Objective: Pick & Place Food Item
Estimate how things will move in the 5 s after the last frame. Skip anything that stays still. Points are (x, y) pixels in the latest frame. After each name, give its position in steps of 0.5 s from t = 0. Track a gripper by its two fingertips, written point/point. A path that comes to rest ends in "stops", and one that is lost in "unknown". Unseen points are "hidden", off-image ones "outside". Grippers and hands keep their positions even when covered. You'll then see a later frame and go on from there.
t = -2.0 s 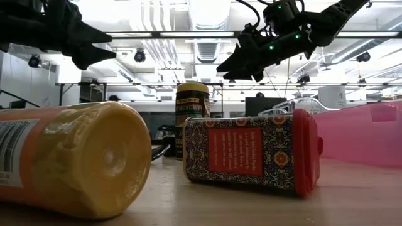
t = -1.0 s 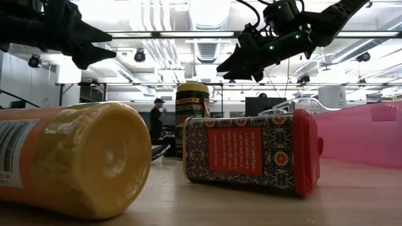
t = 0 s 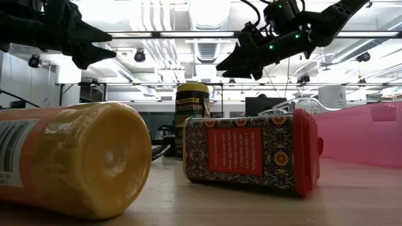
robot's left gripper: (117, 55)/(112, 39) (117, 55)/(112, 39) (117, 55)/(112, 39) (116, 57)/(111, 42) (109, 79)/(104, 66) (96, 100)/(90, 89) (92, 115)/(86, 106) stops
robot's right gripper: (215, 68)/(221, 75) (216, 69)/(220, 76) (203, 89)/(204, 90) (191, 112)/(193, 112) (193, 130)/(194, 129) (199, 144)/(198, 141) (204, 148)/(203, 144) (205, 147)/(205, 145) (206, 143)/(206, 143) (205, 131)/(205, 131) (208, 83)/(208, 83)

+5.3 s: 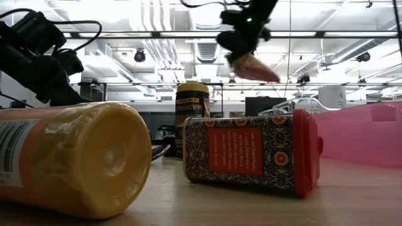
pink and tan food piece: (254, 69) (289, 83) (297, 107) hidden hidden hidden hidden hidden hidden hidden hidden
robot's right gripper: (235, 63)/(236, 63) (275, 79)/(275, 79) (280, 107)/(281, 107) (280, 111)/(285, 111) (273, 110)/(289, 109) (269, 107)/(287, 107) (244, 87)/(259, 93) (224, 64)/(227, 72) stops

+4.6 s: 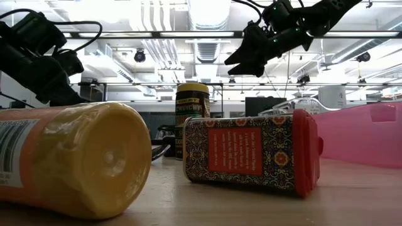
robot's left gripper: (92, 119)/(86, 110) (92, 119)/(86, 110) (105, 102)/(98, 95) (116, 81)/(112, 67) (108, 100)/(112, 85) (106, 124)/(115, 114) (113, 136)/(124, 131) (143, 137)/(152, 133) (167, 136)/(175, 134) (183, 130)/(188, 127) (167, 124)/(173, 122)

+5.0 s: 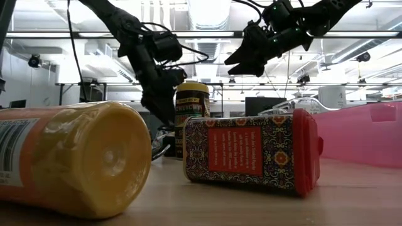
robot's left gripper: (167, 124)/(173, 122) (160, 136)/(169, 136) (172, 132)/(182, 130) (174, 134)/(183, 130) (173, 136)/(182, 132) (172, 132)/(181, 129) (185, 135)/(194, 132) (205, 139)/(214, 134) (212, 138)/(221, 132) (200, 121)/(209, 116) (175, 77)/(178, 67)

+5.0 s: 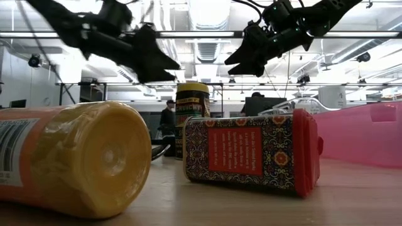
robot's left gripper: (175, 77)/(178, 67) (138, 62)/(136, 50) (132, 67)/(129, 55) (132, 70)/(128, 59) (125, 91)/(121, 83) (118, 108)/(113, 102) stops
robot's right gripper: (224, 63)/(227, 73) (224, 63)/(227, 73) (224, 63)/(227, 73) (224, 63)/(227, 73) (224, 63)/(227, 73) (224, 63)/(227, 73) (224, 63)/(227, 73) (224, 63)/(227, 73) (223, 62)/(227, 73) (204, 75)/(208, 84) (186, 104)/(192, 111)

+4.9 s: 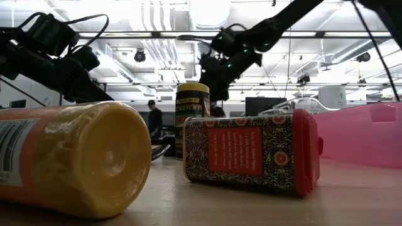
robot's right gripper: (188, 98)/(194, 106) (183, 122)/(189, 126) (202, 122)/(209, 124) (231, 134)/(238, 132) (227, 136)/(234, 135) (223, 143)/(231, 142) (222, 148)/(231, 146) (222, 150)/(230, 148) (223, 149)/(225, 148) (224, 148)/(224, 148) (228, 139)/(229, 139)

